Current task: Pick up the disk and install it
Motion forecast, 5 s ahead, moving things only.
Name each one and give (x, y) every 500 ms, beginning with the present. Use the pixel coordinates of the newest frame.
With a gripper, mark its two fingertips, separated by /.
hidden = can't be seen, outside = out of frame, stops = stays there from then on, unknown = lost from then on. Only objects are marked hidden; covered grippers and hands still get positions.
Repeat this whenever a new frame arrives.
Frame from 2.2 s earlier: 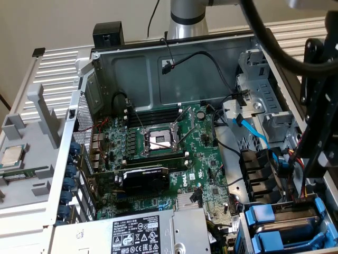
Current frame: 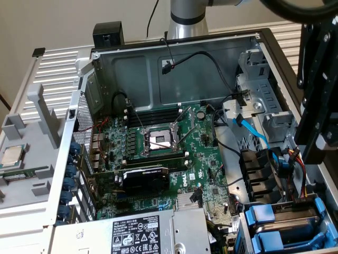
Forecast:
black Robotiq gripper: (314, 162)/(301, 143) (312, 160)/(300, 142) (311, 159)/(299, 140) (308, 159)/(296, 141) (303, 160)/(291, 143) (297, 163)/(286, 146) (292, 169)/(282, 149) (287, 174)/(277, 153) (284, 176)/(275, 155) stops

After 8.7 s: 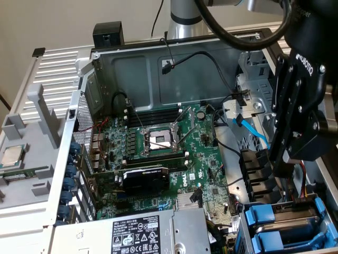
black Robotiq gripper: (283, 176)/(274, 160) (283, 176)/(274, 160) (283, 176)/(274, 160) (283, 176)/(274, 160) (282, 175)/(275, 163) (281, 174)/(276, 165) (281, 173)/(276, 166) (281, 173)/(277, 167) (283, 175)/(278, 169) (284, 176)/(280, 170) (285, 178)/(281, 171)

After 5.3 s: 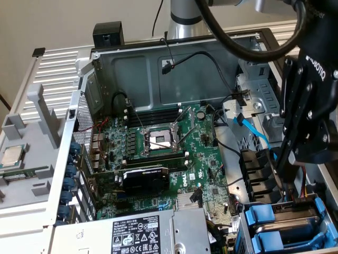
black Robotiq gripper: (286, 178)/(281, 172) (286, 179)/(282, 173) (286, 179)/(282, 173) (286, 179)/(282, 173) (286, 179)/(282, 173) (287, 181)/(282, 175) (287, 184)/(283, 177) (288, 188)/(284, 181) (289, 190)/(284, 183) stops

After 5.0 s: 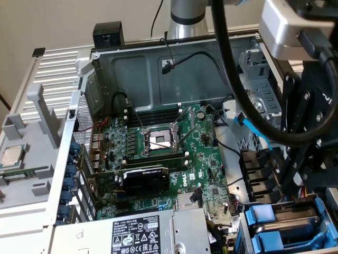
black Robotiq gripper: (288, 193)/(284, 186) (288, 193)/(283, 186) (289, 195)/(284, 188) (290, 196)/(285, 190) (289, 199)/(285, 192) (288, 201)/(284, 194) (287, 202)/(283, 195) (287, 203)/(282, 196) stops

